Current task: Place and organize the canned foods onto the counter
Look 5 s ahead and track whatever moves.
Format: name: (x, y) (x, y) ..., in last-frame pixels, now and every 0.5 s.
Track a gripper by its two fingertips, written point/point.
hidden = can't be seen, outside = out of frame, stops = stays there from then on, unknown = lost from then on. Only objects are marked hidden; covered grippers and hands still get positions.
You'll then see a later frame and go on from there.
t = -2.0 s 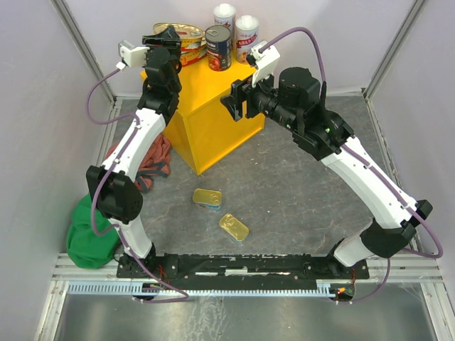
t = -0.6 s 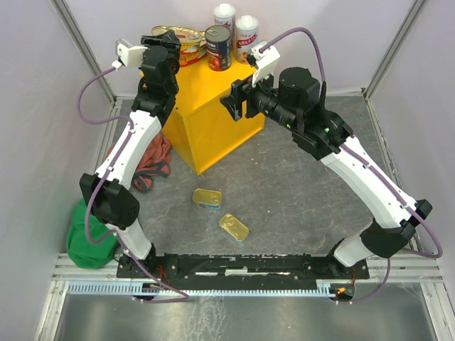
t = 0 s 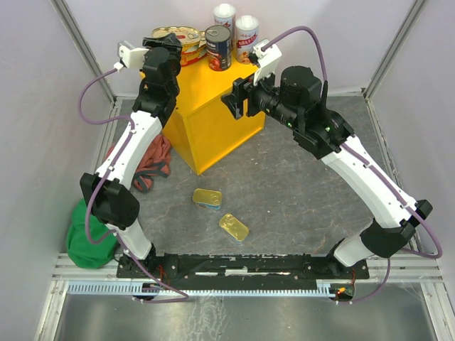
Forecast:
oval orange and gold tin: (176, 40) (174, 40) (174, 40) (177, 40) (177, 39) (176, 38) (176, 36) (179, 32) (170, 44) (159, 57) (153, 66)
robot's left gripper: (168, 48)/(171, 34) (167, 49)/(169, 35) (171, 49)/(172, 35) (174, 50)/(176, 29) (176, 54)/(179, 34) (175, 49)/(177, 37) (176, 46)/(178, 34) (178, 42)/(179, 30) (159, 52)/(159, 40) (154, 72)/(153, 60) (156, 76)/(153, 64)

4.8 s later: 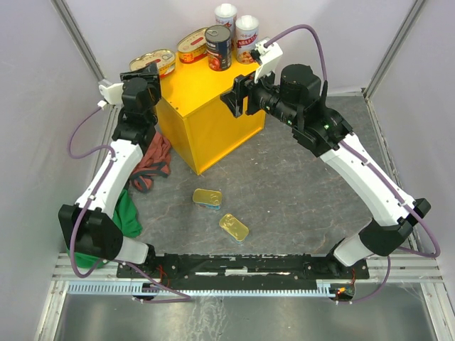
oval orange and gold tin: (153, 65) (153, 67) (154, 69) (156, 71) stops
robot's left gripper: (155, 75)/(154, 63) (158, 76)/(154, 61) (162, 80)/(158, 64) (169, 83)/(166, 65) (172, 86)/(171, 68) (154, 81)/(156, 65) (153, 88)/(156, 72) (147, 104)/(151, 85) (142, 100)/(145, 81) (140, 97)/(143, 79) (140, 92)/(142, 76)

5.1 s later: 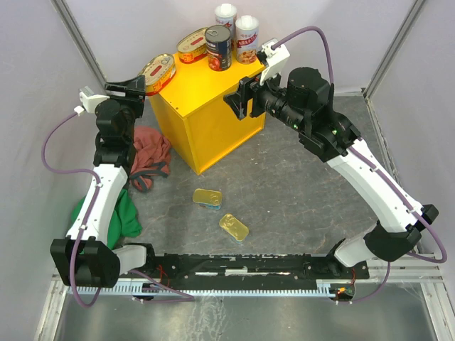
robot's left gripper: (140, 92)/(142, 76) (141, 89)/(142, 79) (140, 87)/(140, 77) (141, 83)/(142, 73) (140, 84)/(141, 68) (128, 91)/(130, 76) (167, 132)/(177, 121) (178, 162)/(191, 155) (181, 170)/(193, 163) (180, 172)/(192, 165) (190, 179)/(204, 172)
robot's right gripper: (225, 96)/(243, 85) (226, 97)/(244, 86) (226, 97)/(244, 86) (226, 97)/(244, 86) (226, 97)/(244, 86) (229, 126)/(246, 114) (235, 189)/(249, 176) (243, 224)/(256, 207) (237, 240)/(249, 222) (235, 240)/(245, 226) (236, 238)/(244, 225)

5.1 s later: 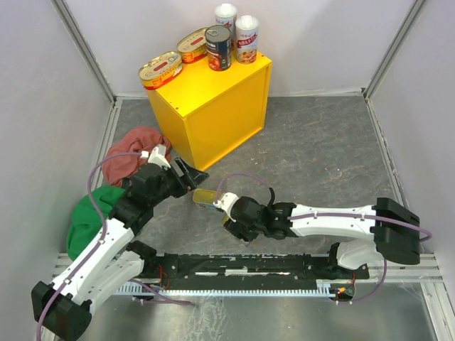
rectangular blue can with gold lid: (235, 227) (235, 212) (224, 160) (210, 120) (208, 100) (203, 86) (207, 85) stops
robot's left gripper: (194, 182)/(207, 175) (205, 183)/(215, 174) (191, 175)/(201, 164) (189, 176)/(199, 165) (193, 177)/(203, 166) (197, 172)/(208, 162) (197, 170)/(208, 161) (197, 169)/(208, 160) (196, 169)/(207, 161) stops
robot's right gripper: (238, 237)/(246, 224) (241, 228)/(248, 214) (228, 172)/(239, 158) (211, 132)/(224, 119) (210, 111)/(224, 99) (204, 96)/(217, 86) (200, 87)/(220, 73) (202, 91)/(222, 77) (210, 88)/(227, 76) (218, 94)/(222, 91) (214, 95)/(219, 92)

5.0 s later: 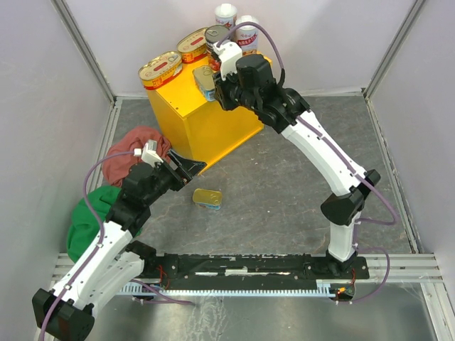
robot's left gripper: (195, 172)/(205, 163) (195, 172)/(205, 164) (195, 173)/(205, 164) (195, 183)/(206, 173) (193, 197)/(202, 183) (192, 204)/(197, 189) (191, 212)/(195, 196) (190, 215)/(192, 198) (188, 220)/(190, 203) (185, 222)/(188, 204) (185, 220)/(186, 202)
robot's right gripper: (215, 95)/(219, 93) (212, 91)/(217, 88) (211, 90)/(215, 87) (224, 133)/(241, 121) (230, 200)/(244, 182) (219, 207)/(231, 189) (215, 210)/(227, 193) (215, 213)/(226, 195) (215, 213)/(225, 196) (211, 209)/(220, 194) (214, 211)/(221, 198)

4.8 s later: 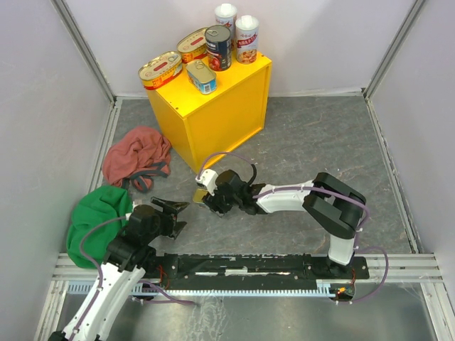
rectangular blue can with gold lid: (207, 198) (209, 185) (210, 169) (201, 140) (192, 111) (186, 94) (184, 96) (184, 96) (184, 95) (181, 93) (179, 92)
robot's left gripper: (185, 221)/(187, 203) (186, 217)/(187, 200) (185, 210)/(188, 193) (184, 201)/(189, 185) (182, 193)/(189, 178) (182, 191)/(191, 177) (183, 191)/(192, 177) (183, 189)/(192, 176) (183, 190)/(191, 176) (182, 188)/(191, 175) (171, 139)/(181, 126)
robot's right gripper: (212, 209)/(219, 197) (216, 207)/(225, 195) (215, 181)/(226, 168) (198, 130)/(213, 116) (185, 114)/(200, 102) (188, 106)/(204, 96) (183, 99)/(204, 88) (187, 103)/(207, 92) (193, 100)/(203, 94) (187, 102)/(196, 97) (184, 106)/(193, 100)

